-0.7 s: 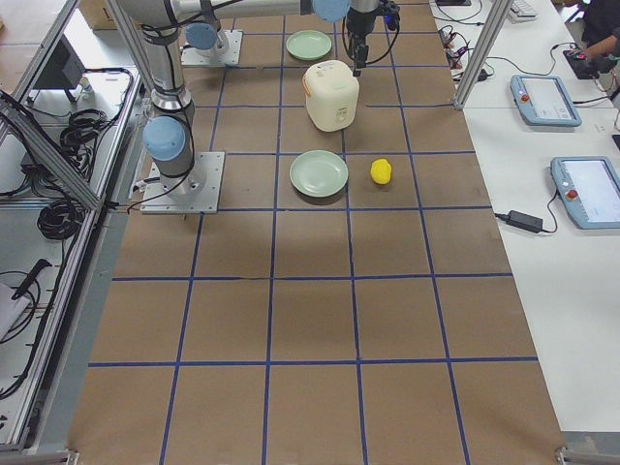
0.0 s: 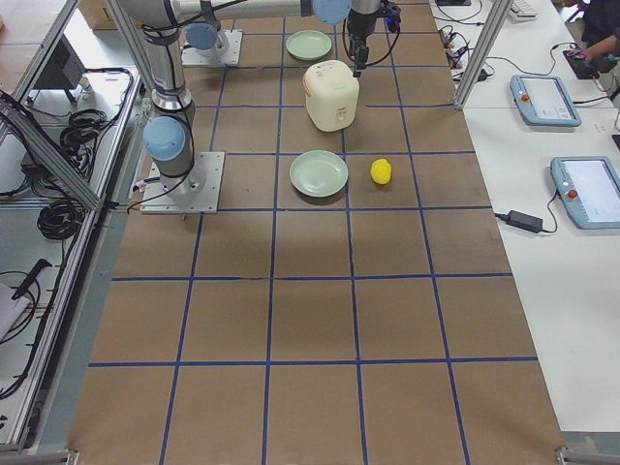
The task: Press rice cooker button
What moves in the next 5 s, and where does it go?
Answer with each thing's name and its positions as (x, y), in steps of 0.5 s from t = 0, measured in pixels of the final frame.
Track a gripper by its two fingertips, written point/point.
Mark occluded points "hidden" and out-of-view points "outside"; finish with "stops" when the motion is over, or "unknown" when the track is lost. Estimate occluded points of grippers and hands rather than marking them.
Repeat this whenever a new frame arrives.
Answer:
black robot gripper: (356, 77)/(358, 77) (356, 77)/(358, 77) (356, 77)/(358, 77) (356, 77)/(358, 77) (355, 76)/(358, 76) (352, 71)/(355, 71) (344, 60)/(347, 60) (339, 61)/(342, 61) (338, 71)/(341, 71) (336, 82)/(339, 82) (337, 86)/(339, 86)

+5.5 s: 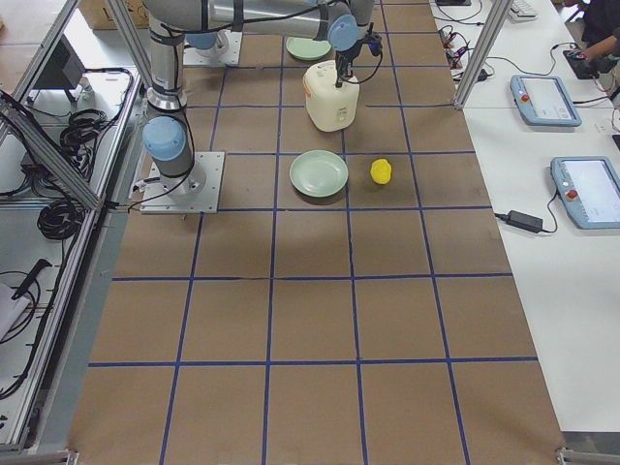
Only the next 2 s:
cream rice cooker lid: (331, 78) (329, 68) (327, 58) (325, 49) (323, 45)
black robot gripper: (337, 87)/(340, 87) (346, 79)/(348, 79) (354, 71)/(357, 71) (359, 71)/(362, 71) (359, 76)/(362, 76)

